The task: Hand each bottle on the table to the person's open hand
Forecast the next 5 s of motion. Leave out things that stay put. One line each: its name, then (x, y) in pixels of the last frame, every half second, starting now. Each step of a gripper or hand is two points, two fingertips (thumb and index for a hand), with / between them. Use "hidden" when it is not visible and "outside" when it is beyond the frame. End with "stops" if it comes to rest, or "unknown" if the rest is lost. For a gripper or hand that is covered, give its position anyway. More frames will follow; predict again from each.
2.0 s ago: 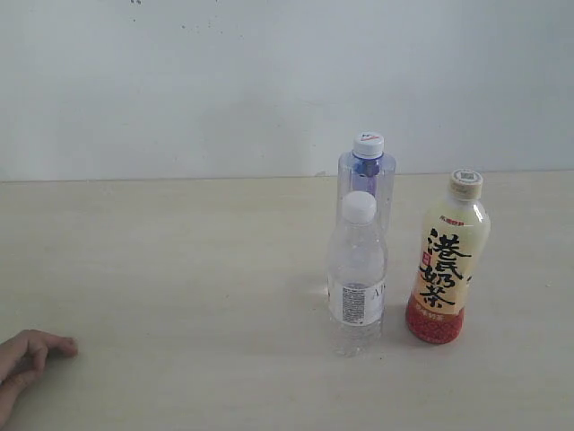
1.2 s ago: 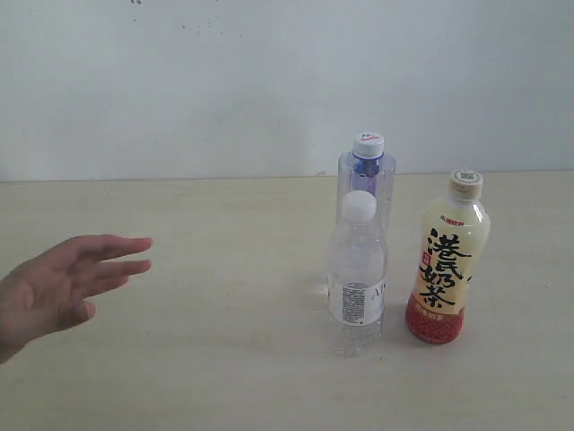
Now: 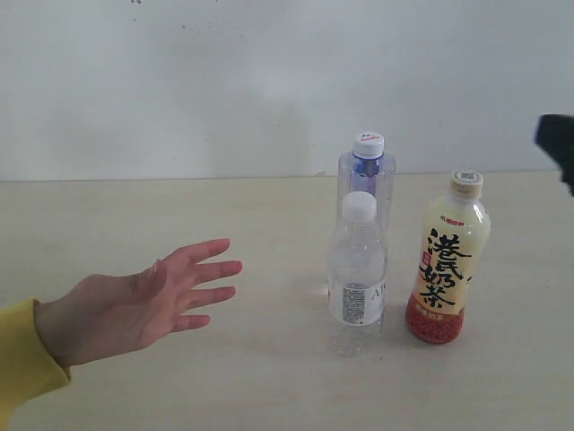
milk tea bottle with cream and red label: (448, 259) (448, 259) (448, 259) (418, 274) (346, 280) (215, 261) hidden hidden hidden hidden hidden
person's hand with yellow sleeve: (161, 265)/(229, 242) (162, 277)/(233, 253) (173, 269)/(238, 233) (182, 302)/(244, 232) (203, 347)/(245, 232) (214, 336)/(222, 238) outside outside outside (233, 348)/(235, 229) (239, 354)/(247, 240)
robot's right gripper: (544, 127)/outside (432, 170)/(502, 149) (420, 188)/(481, 170) (442, 185)/(474, 175) (326, 182)/(362, 163) (180, 157)/(222, 137) (186, 158)/(267, 117) (345, 206)/(413, 171) (369, 246)/(436, 208) (335, 227)/(391, 200) (327, 211)/(384, 188)

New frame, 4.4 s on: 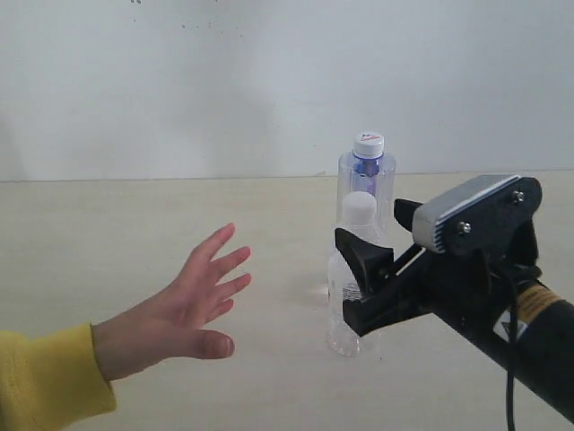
clear bottle with white label: (357, 275) (357, 275) (350, 272) (254, 249) hidden hidden hidden hidden hidden hidden hidden
tall blue-tinted bottle: (363, 220) (363, 220) (363, 220) (363, 220) (363, 220) (363, 220) (363, 220) (363, 220) (362, 220) (313, 209) (237, 190)
person's hand with yellow sleeve: (232, 347)/(233, 226) (238, 353)/(245, 238) (241, 360)/(254, 247) (240, 324)/(232, 238) outside outside outside outside (235, 299)/(235, 204) (251, 286)/(239, 195) (254, 260)/(224, 178)
robot's right gripper: (343, 241)/(400, 212) (327, 207)/(386, 182) (335, 209)/(366, 197) (226, 174)/(261, 157) (120, 152)/(203, 113) (386, 83)/(461, 58) (344, 172)/(405, 150) (345, 133)/(402, 118) (334, 150)/(382, 134) (339, 149)/(367, 140) (219, 99)/(251, 87)

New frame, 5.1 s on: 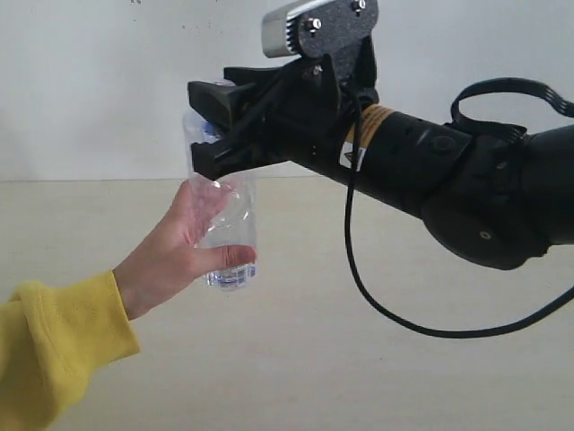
robot's right gripper: (193, 93)/(227, 79) (134, 108)/(214, 82) (243, 73)/(290, 58) (452, 51)/(453, 51) outside outside stops

